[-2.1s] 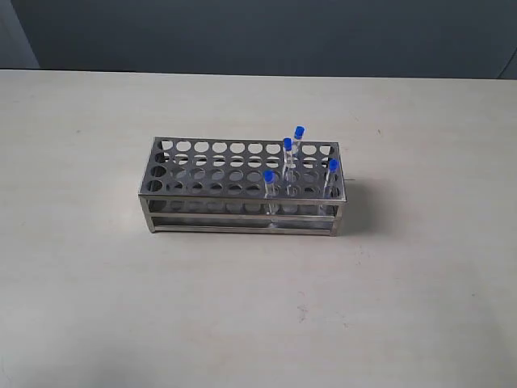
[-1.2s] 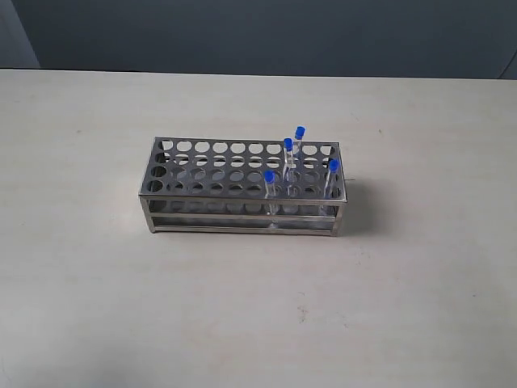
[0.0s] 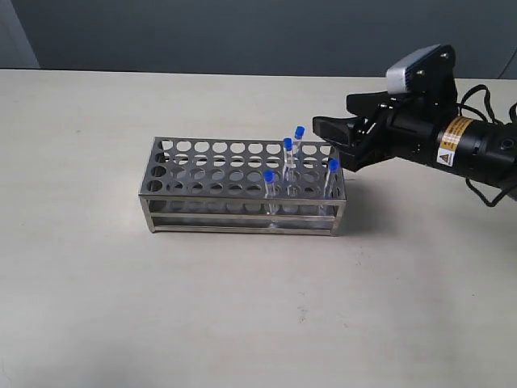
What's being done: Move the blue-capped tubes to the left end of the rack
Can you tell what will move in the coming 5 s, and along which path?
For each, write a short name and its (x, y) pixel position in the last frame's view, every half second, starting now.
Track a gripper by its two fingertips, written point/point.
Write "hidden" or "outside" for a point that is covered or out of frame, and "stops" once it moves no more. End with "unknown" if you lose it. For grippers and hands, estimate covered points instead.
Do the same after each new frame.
blue-capped test tube: (328, 188) (328, 188) (330, 176) (333, 162) (279, 52) hidden (166, 133) (168, 150) (169, 156) stops
robot's right gripper: (316, 122)/(348, 100) (308, 165)/(335, 145) (315, 161)/(320, 158) (322, 129)/(328, 124) (258, 21)/(266, 15) (151, 57)/(157, 52) (140, 90)/(146, 84) (144, 126)/(149, 120) (132, 137)/(147, 121) (270, 51)/(292, 35) (280, 101)/(302, 92)

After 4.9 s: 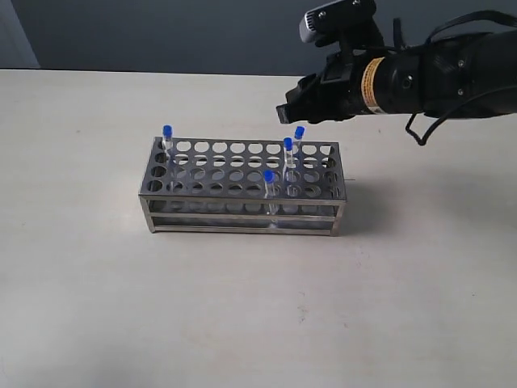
blue-capped test tube: (295, 154) (295, 154) (295, 154) (295, 154) (295, 154) (295, 154) (295, 154) (296, 153) (264, 133) (179, 110) (160, 129)
robot's right gripper: (286, 98)/(308, 88) (275, 79)/(295, 72) (313, 114)/(336, 109) (306, 108)/(328, 101) (282, 107)/(316, 96) (281, 121)/(311, 112) (282, 120)/(309, 113) (287, 133)/(306, 128) (292, 81)/(301, 77) (156, 64)/(166, 57) (136, 110)/(145, 104)

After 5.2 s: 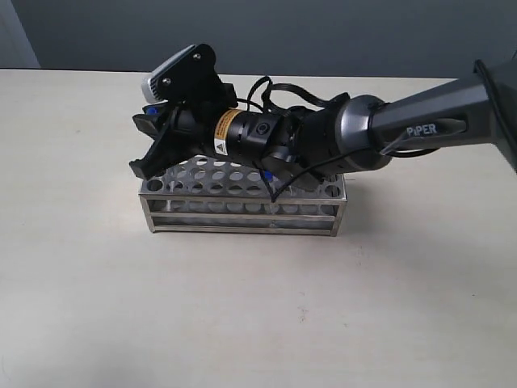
blue-capped test tube: (159, 140) (166, 163) (167, 165) stops
blue-capped test tube: hidden hidden hidden (288, 167) (290, 160) (291, 150) (219, 84) (165, 122) hidden (158, 179) (158, 179)
robot's right gripper: (137, 119)/(145, 112) (135, 134)/(157, 114) (178, 49)/(206, 26) (276, 107)/(305, 90) (271, 139)/(298, 125) (282, 139)/(291, 135) (203, 33)/(213, 26) (123, 110)/(132, 103) (132, 140)/(143, 131) (166, 66)/(195, 39) (244, 130)/(275, 111)

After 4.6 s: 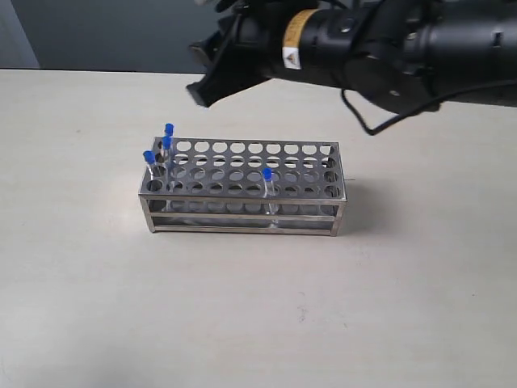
blue-capped test tube: (271, 199) (271, 199) (265, 169) (259, 139) (231, 118) (173, 125) (146, 153) (151, 172) hidden (157, 196) (157, 196)
robot's right gripper: (196, 51)/(227, 25) (250, 143)/(280, 125) (249, 179)/(276, 163) (258, 166)/(266, 161) (207, 55)/(217, 49) (131, 124)/(140, 117) (121, 136)/(130, 129) (126, 157)/(134, 150) (129, 127)/(144, 116) (385, 75)/(386, 75) (502, 104)/(502, 104)

